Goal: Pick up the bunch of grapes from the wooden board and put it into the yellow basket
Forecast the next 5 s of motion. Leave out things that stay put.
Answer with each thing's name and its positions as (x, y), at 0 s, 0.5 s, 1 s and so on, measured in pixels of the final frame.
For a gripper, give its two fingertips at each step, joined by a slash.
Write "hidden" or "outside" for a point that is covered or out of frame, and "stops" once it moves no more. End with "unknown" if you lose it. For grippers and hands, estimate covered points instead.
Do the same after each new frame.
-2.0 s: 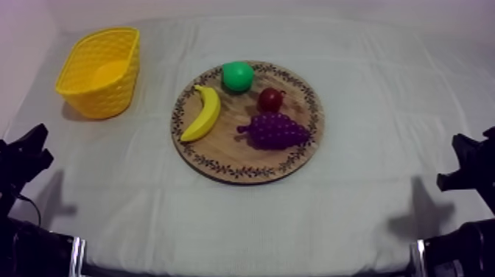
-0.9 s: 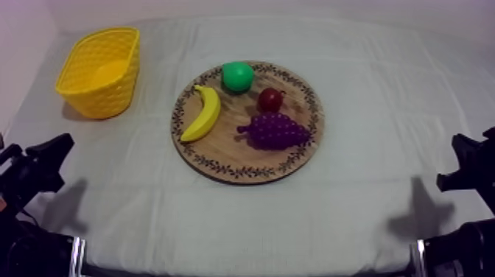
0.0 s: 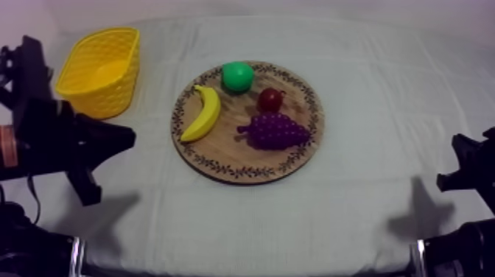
robot's left gripper: (132, 142)/(132, 142) (183, 146)/(183, 146) (238, 130)/(238, 130) (261, 101)/(261, 101) (273, 85)/(275, 92) (255, 73)/(271, 116) (261, 89)/(278, 145) (265, 112)/(277, 166) (267, 108)/(280, 158) (265, 105)/(279, 150) (264, 111)/(276, 146)

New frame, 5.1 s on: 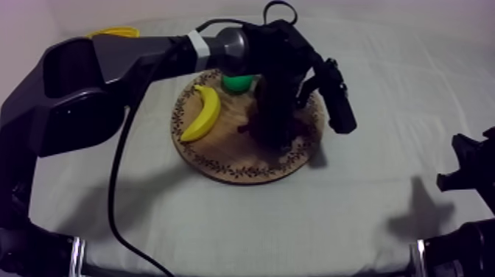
purple bunch of grapes: (276, 131) (272, 116) (268, 102) (264, 87) (210, 45) (152, 22) (112, 18) (86, 25) (80, 35) (91, 53) (106, 77)
robot's left gripper: (264, 112)/(276, 144) (267, 105)/(280, 138) (264, 97)/(280, 134) (247, 74)/(271, 106) (191, 40)/(219, 60) (140, 20)/(169, 32) (91, 18)/(120, 23) (65, 25)/(93, 27) (73, 46)/(101, 47) (71, 57)/(107, 55) (70, 62)/(111, 60)

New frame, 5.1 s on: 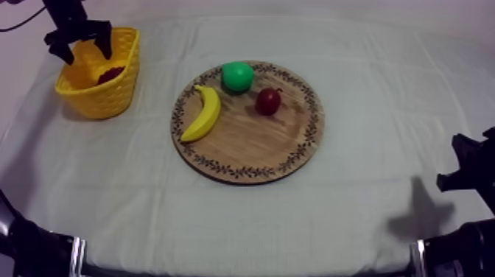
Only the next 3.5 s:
robot's left gripper: (70, 62)/(111, 60) (67, 64)/(108, 62) (62, 55)/(98, 53) (60, 49)/(86, 49) (56, 56)/(71, 58) (50, 90)/(54, 90) (51, 131)/(52, 131) (56, 145)/(56, 145)

